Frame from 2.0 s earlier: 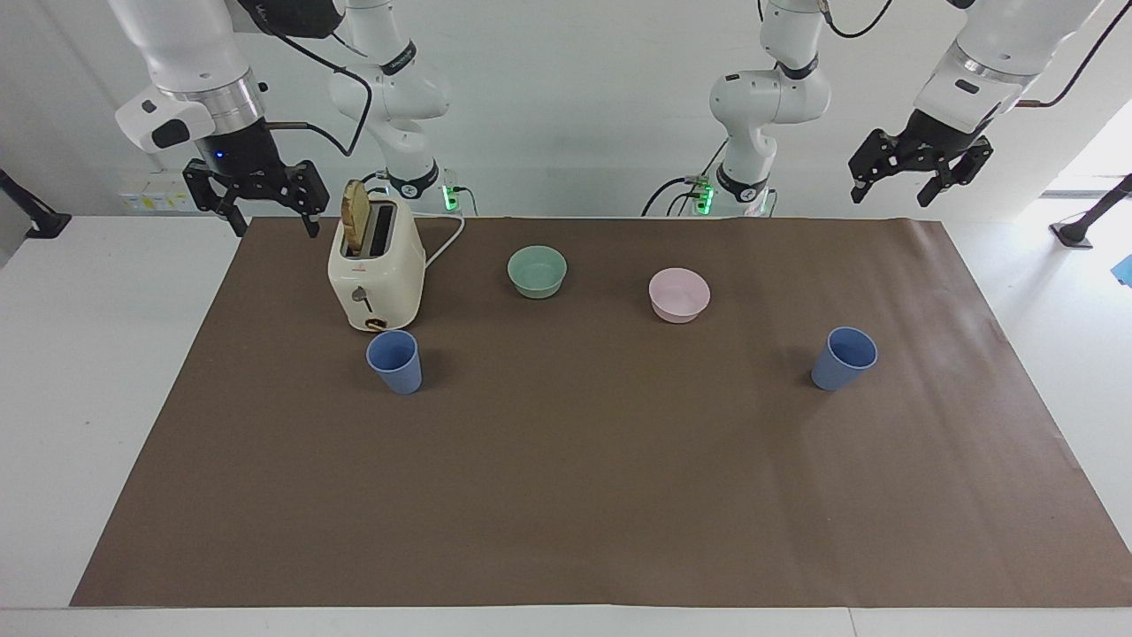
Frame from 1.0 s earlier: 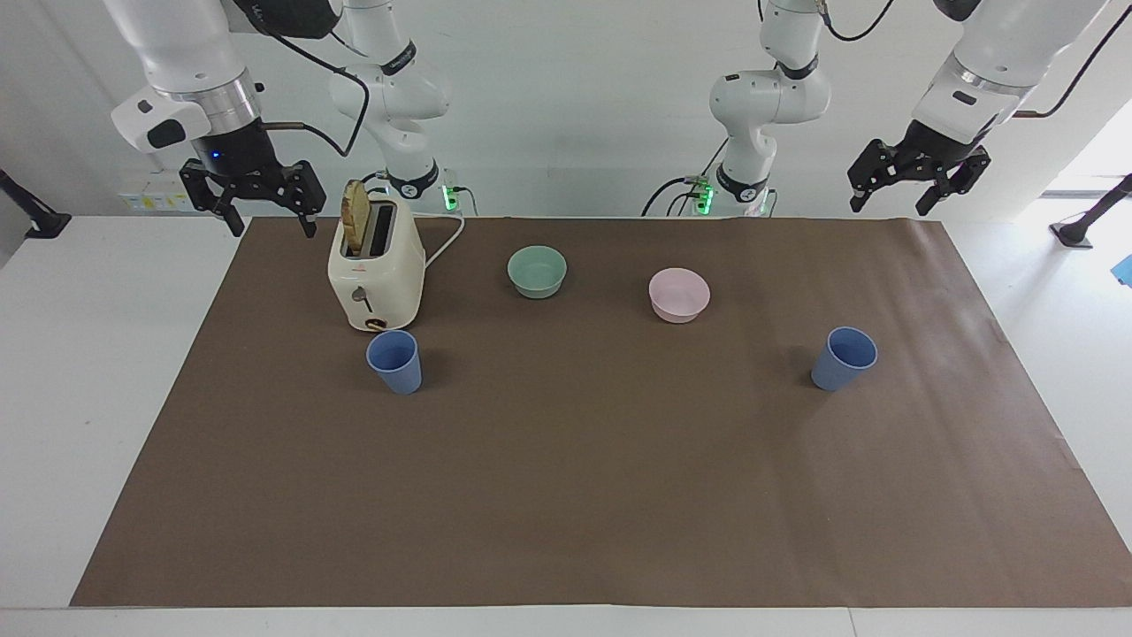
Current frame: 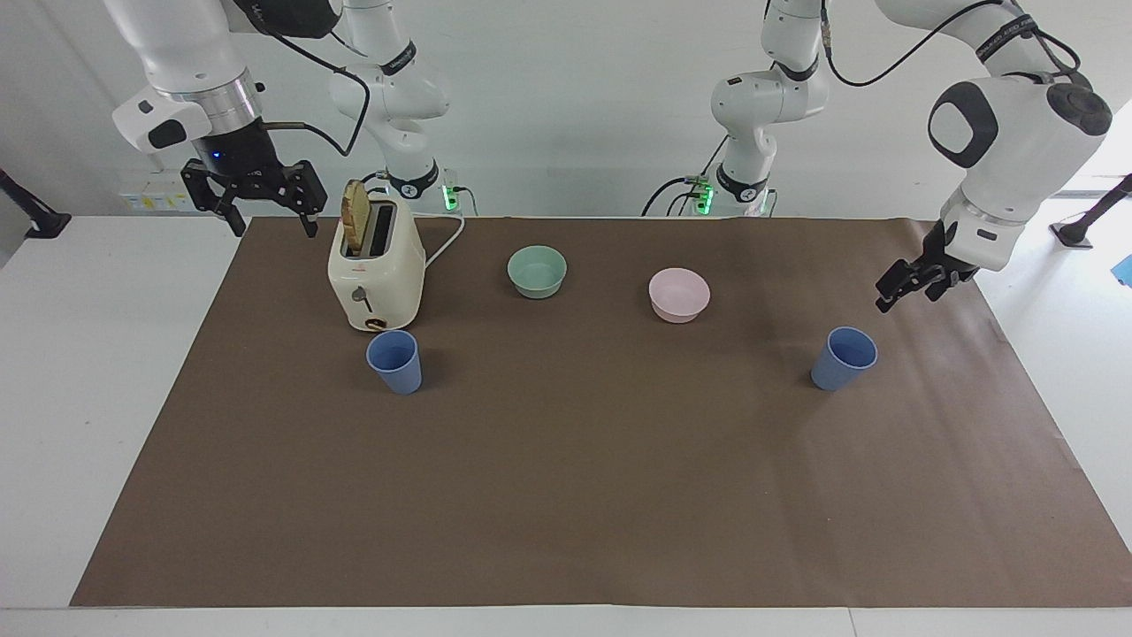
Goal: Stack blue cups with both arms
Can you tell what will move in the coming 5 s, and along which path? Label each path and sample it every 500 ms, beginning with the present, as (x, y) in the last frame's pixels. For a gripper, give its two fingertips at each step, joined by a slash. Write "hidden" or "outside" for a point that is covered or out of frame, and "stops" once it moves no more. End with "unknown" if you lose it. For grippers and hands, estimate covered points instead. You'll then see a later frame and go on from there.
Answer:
blue plastic cup: (844, 357) (844, 357) (844, 358) (851, 360) (854, 341) (737, 341) (641, 370) (611, 373) stops
robot's left gripper: (887, 308)/(933, 297) (870, 343)/(912, 331) (855, 359)/(889, 349) (873, 357)/(876, 357) (878, 334)/(880, 334) (754, 336)/(756, 335) (657, 366)/(659, 366) (628, 371)/(630, 370) (620, 374)/(627, 372) (642, 370)/(689, 357) (747, 320)/(800, 308)

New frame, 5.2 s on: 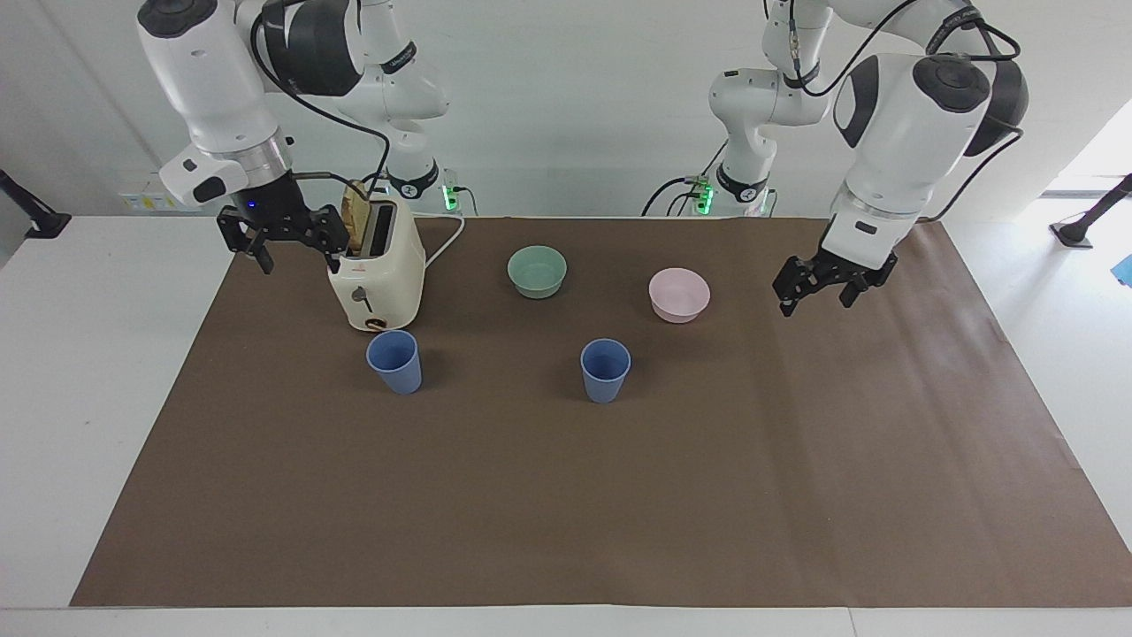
blue plastic cup: (394, 361) (394, 361) (394, 361) (394, 361) (394, 361) (398, 364) (416, 358) (449, 345) (549, 329) (602, 330) (607, 334)
robot's left gripper: (789, 313)/(844, 304) (849, 295)/(909, 296) (869, 229)/(934, 230) (870, 211)/(936, 212) stops
robot's right gripper: (271, 269)/(333, 269) (294, 319)/(351, 318) (318, 350)/(372, 349) (343, 362)/(395, 358) (347, 366)/(391, 361) (369, 366)/(375, 366) (370, 362)/(374, 362) (417, 337)/(420, 337) (519, 320)/(522, 320) (578, 326)/(581, 325) (580, 329)/(583, 329)

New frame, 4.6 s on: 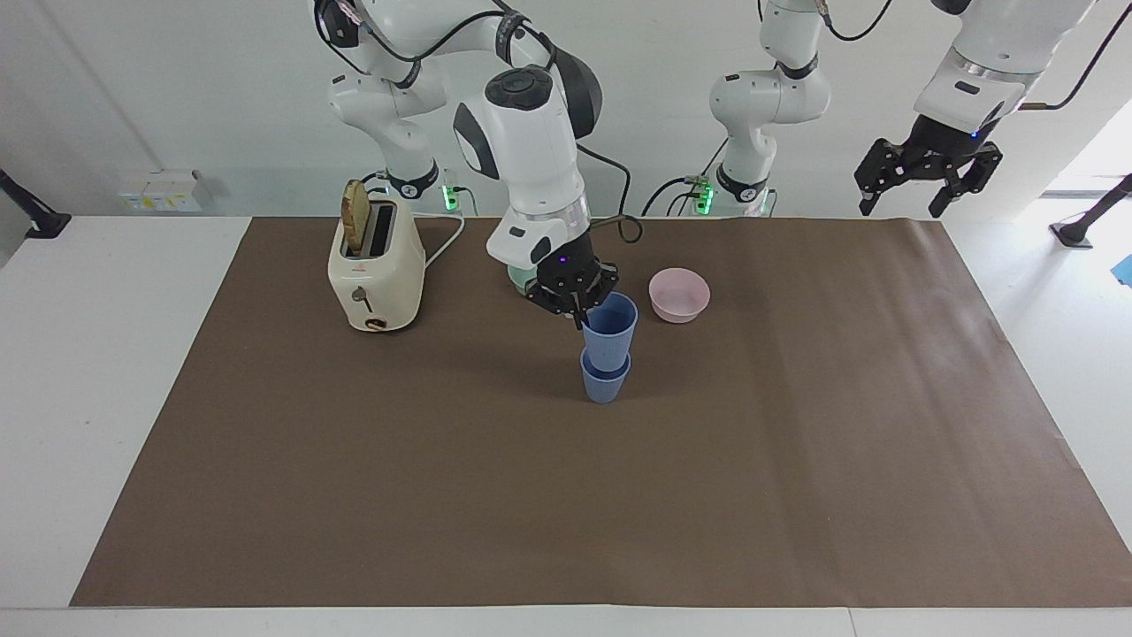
blue plastic cup: (608, 331) (607, 334) (603, 338) (603, 344) (607, 356) stops
robot's right gripper: (580, 326)/(583, 325) (579, 330)/(582, 329) (578, 333)/(580, 332) (578, 338)/(581, 338) (580, 353)/(582, 352) (580, 356)/(582, 356) (576, 357)/(585, 356) (562, 361)/(590, 356) (488, 351)/(546, 347) (416, 327)/(477, 326) (314, 281)/(380, 281)

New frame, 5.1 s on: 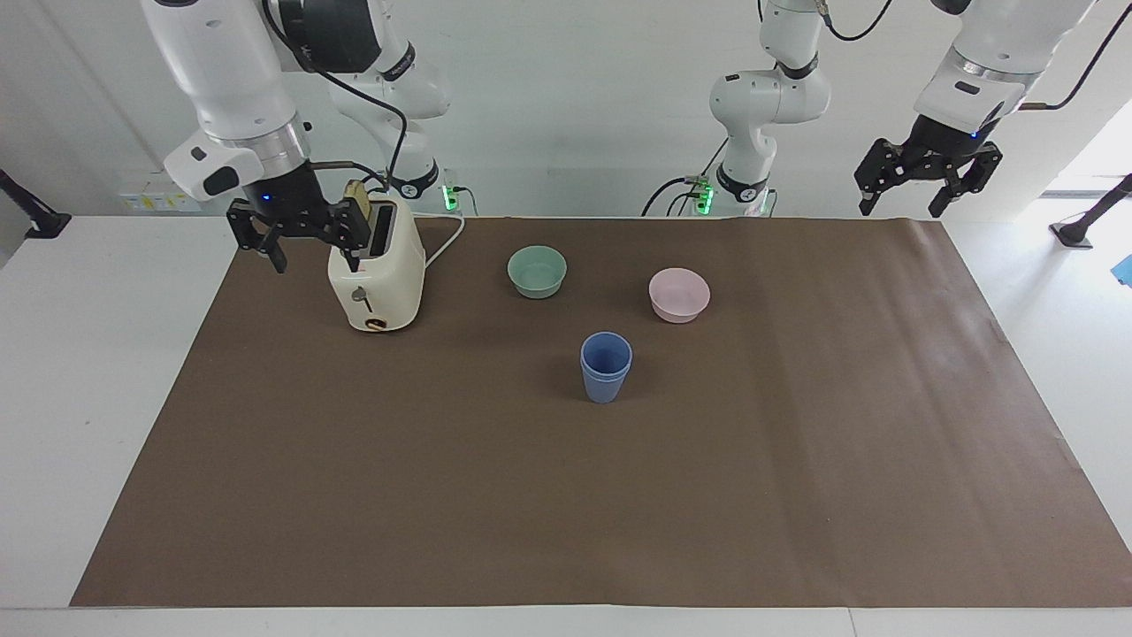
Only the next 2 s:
robot's right gripper: (286, 268)/(353, 267) (265, 239)/(334, 239) stops

